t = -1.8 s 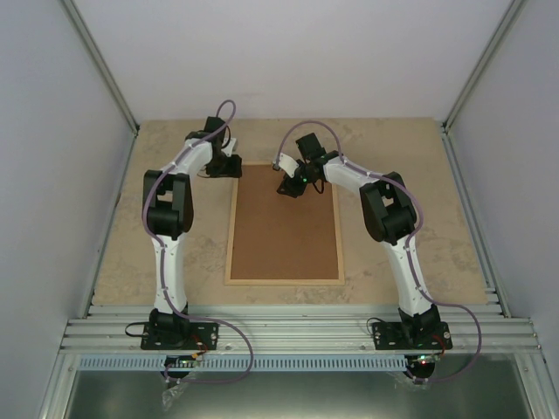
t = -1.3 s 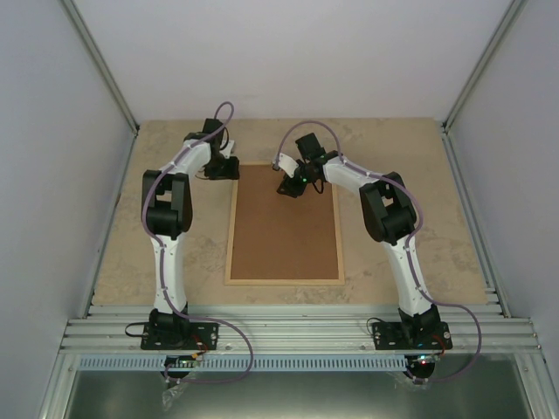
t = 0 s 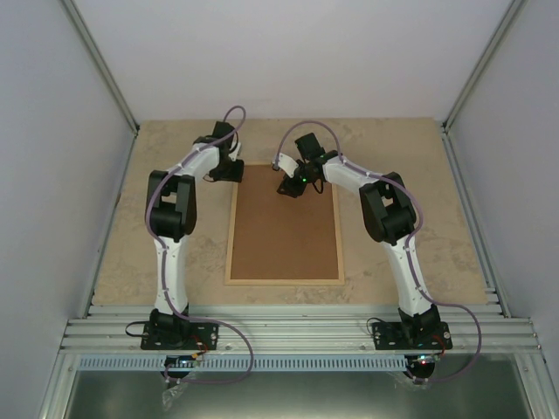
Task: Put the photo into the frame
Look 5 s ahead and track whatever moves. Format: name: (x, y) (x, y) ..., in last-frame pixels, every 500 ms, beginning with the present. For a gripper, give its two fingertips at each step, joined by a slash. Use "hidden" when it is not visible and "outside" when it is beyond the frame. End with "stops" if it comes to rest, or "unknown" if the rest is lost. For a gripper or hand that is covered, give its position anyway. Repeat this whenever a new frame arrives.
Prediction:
wooden picture frame with brown backing: (285, 223) (285, 223) (285, 223) (285, 223) (285, 223) (285, 223) (284, 223) (287, 223) (303, 218) (308, 221) (314, 238)
robot's left gripper: (228, 179)/(240, 180) (232, 177)/(247, 178) (228, 173)/(242, 174) (227, 178)/(240, 178) (226, 180)/(241, 179) (238, 179)/(259, 185) (276, 181)/(291, 193) (249, 169)/(269, 175) (239, 166)/(260, 169) (226, 163)/(246, 162) (227, 172)/(244, 175)
robot's right gripper: (279, 193)/(285, 180) (279, 193)/(285, 180) (279, 193)/(285, 180) (278, 192)/(285, 180) (304, 171)/(312, 163) (353, 171)/(362, 168) (341, 181)/(349, 179) (329, 199)/(336, 197) (334, 175)/(337, 172) (323, 176)/(326, 171) (291, 198)/(290, 193)

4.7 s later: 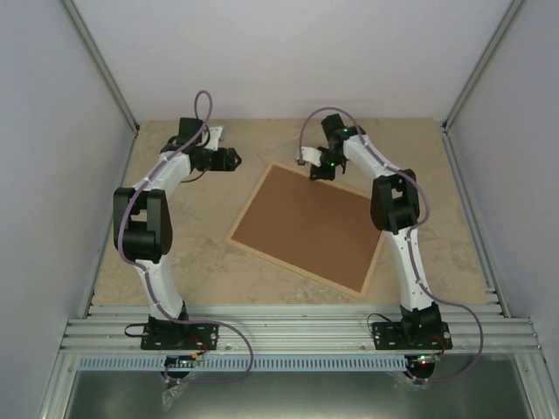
wooden picture frame with brown backing: (312, 227) (315, 249) stops
robot's left gripper: (222, 161)/(241, 161) (231, 182)/(246, 188) (252, 190)/(261, 201) (259, 189)/(263, 199) (263, 190)/(267, 199) (264, 193)/(267, 201) stops
robot's right gripper: (311, 180)/(311, 175) (279, 198)/(275, 185) (314, 218)/(314, 208) (323, 221)/(325, 212) stops

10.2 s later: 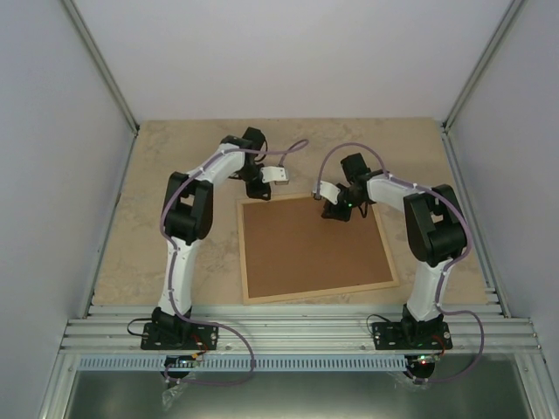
robot's left gripper: (267, 192)/(268, 199) (266, 191)/(268, 199) (268, 193)/(270, 200) (268, 193)/(270, 201) (271, 191)/(274, 202) (270, 175)/(277, 189) (294, 182)/(301, 200) stops
robot's right gripper: (324, 216)/(326, 208) (320, 212)/(323, 203) (314, 212)/(317, 203) (314, 210)/(317, 202) (315, 210)/(318, 201) (328, 189)/(335, 177) (379, 193)/(392, 189) (380, 224)/(390, 223) (379, 221)/(388, 220) stops

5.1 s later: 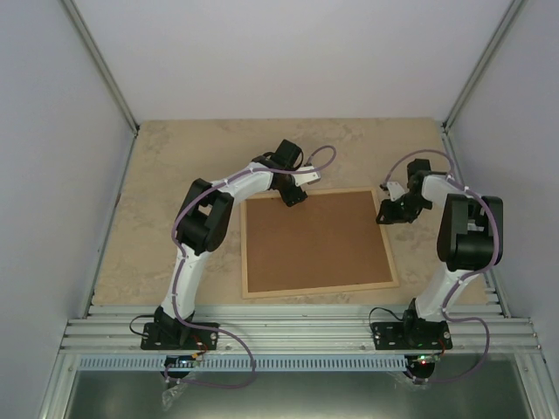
robot's right gripper: (378, 222)/(384, 221) (379, 221)/(382, 221) (366, 206)/(369, 205) (363, 194)/(369, 192) (361, 201)/(366, 199) (361, 201)/(365, 199) (361, 201)/(364, 200) (360, 202)/(364, 200) stops

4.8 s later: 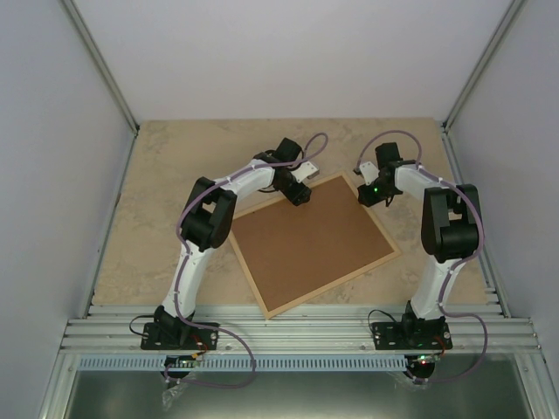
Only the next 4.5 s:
wooden picture frame with brown backing: (309, 242) (308, 242) (306, 242) (307, 242) (306, 241) (301, 234) (299, 231) (300, 214) (310, 179) (314, 150)
robot's left gripper: (295, 189)/(307, 201) (295, 189)/(307, 201) (299, 190)/(309, 200) (303, 190)/(305, 192) (307, 190)/(308, 193) (315, 176)/(315, 180) (314, 174)/(314, 178) (303, 130)/(314, 152) (248, 84)/(276, 102) (203, 81)/(240, 93)
robot's right gripper: (359, 204)/(366, 201) (353, 201)/(362, 197) (351, 203)/(362, 200) (367, 192)/(378, 191) (365, 189)/(377, 188) (360, 186)/(369, 186) (356, 191)/(357, 193) (360, 173)/(360, 174) (373, 145)/(374, 144) (374, 133)/(379, 128)

